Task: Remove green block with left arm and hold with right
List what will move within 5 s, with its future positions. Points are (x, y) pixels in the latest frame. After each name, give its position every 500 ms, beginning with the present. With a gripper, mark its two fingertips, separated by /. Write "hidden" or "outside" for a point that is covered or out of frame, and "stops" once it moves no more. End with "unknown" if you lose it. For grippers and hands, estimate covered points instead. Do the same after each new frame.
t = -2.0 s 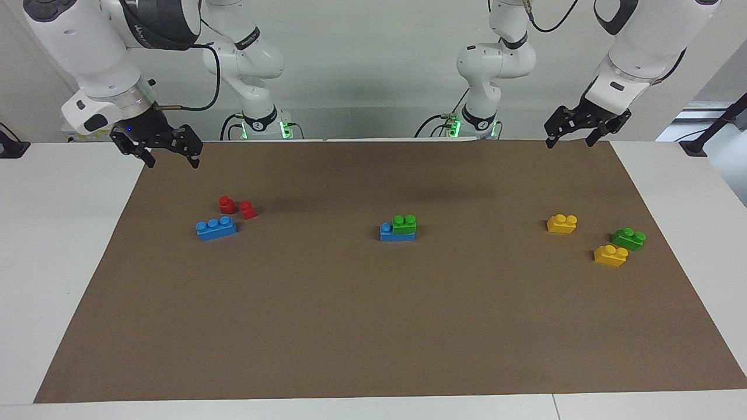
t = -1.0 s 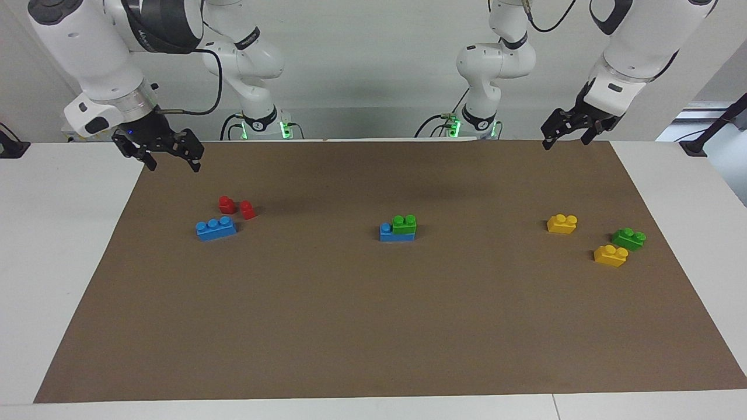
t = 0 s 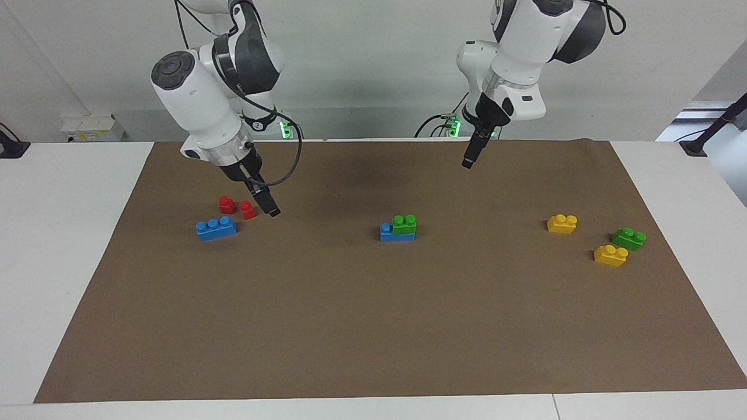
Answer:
robot's left gripper: (469, 166)/(480, 144) (433, 186)/(436, 162) (422, 214)/(419, 188) (421, 228)/(415, 202) (415, 238)/(410, 212) (414, 239)/(408, 213) (414, 240)/(408, 214) (414, 240)/(408, 215) (414, 241)/(408, 215) (414, 241)/(408, 216) (410, 236)/(408, 226)
robot's right gripper: (263, 189)/(276, 213) (302, 206)/(309, 233) (317, 211)/(324, 238) (347, 215)/(354, 242) (367, 224)/(369, 251) (371, 225)/(371, 252) (377, 221)/(379, 247) (381, 222)/(384, 246) (386, 228)/(387, 245) (386, 233)/(386, 242) (385, 235)/(385, 244)

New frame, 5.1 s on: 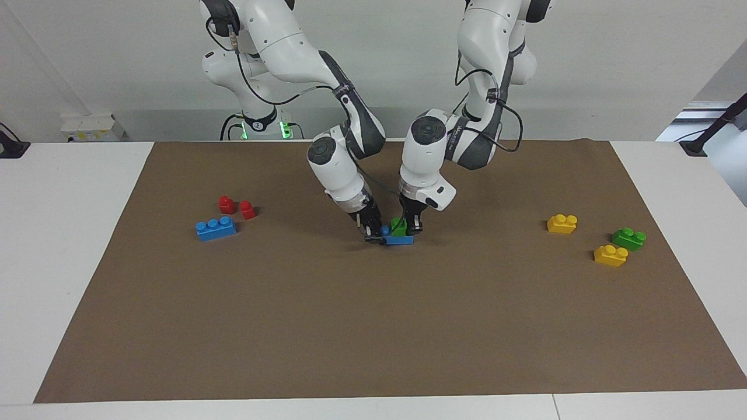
green block: (402, 226) (406, 223) (425, 217) (467, 217) (513, 223) (544, 230) (549, 244) (549, 252) stops
long blue block: (397, 236) (397, 236) (397, 236) (367, 239) (294, 240) (241, 243) (247, 251) (249, 253) stops
robot's left gripper: (410, 236)/(408, 226) (411, 235)/(409, 225) (431, 223)/(428, 213) (476, 226)/(474, 216) (531, 232)/(532, 222) (555, 241)/(557, 232) (557, 256)/(559, 247) (557, 264)/(559, 255) (555, 268)/(560, 253) (560, 267)/(570, 243) (559, 238)/(577, 218)
robot's right gripper: (385, 235)/(385, 244) (386, 236)/(386, 245) (386, 235)/(386, 244) (360, 241)/(360, 251) (260, 242)/(259, 253) (232, 246)/(231, 257) (238, 253)/(237, 264) (240, 254)/(238, 265) (242, 245)/(240, 269) (212, 230)/(215, 257) (179, 206)/(197, 227)

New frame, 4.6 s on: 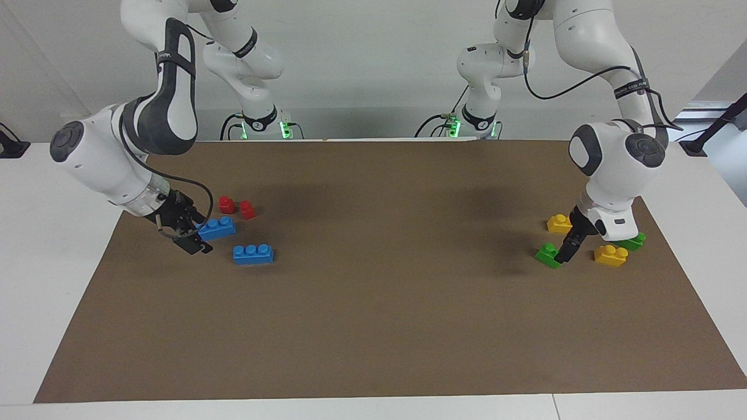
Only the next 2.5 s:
robot's left gripper: (561, 260)/(573, 237) (559, 229)/(580, 209) (557, 179)/(590, 170) (553, 156)/(588, 151) stops
robot's right gripper: (204, 223)/(210, 250) (166, 198)/(190, 214) (163, 165)/(201, 168) (161, 163)/(200, 166) (150, 173)/(190, 176) (146, 174)/(186, 177)

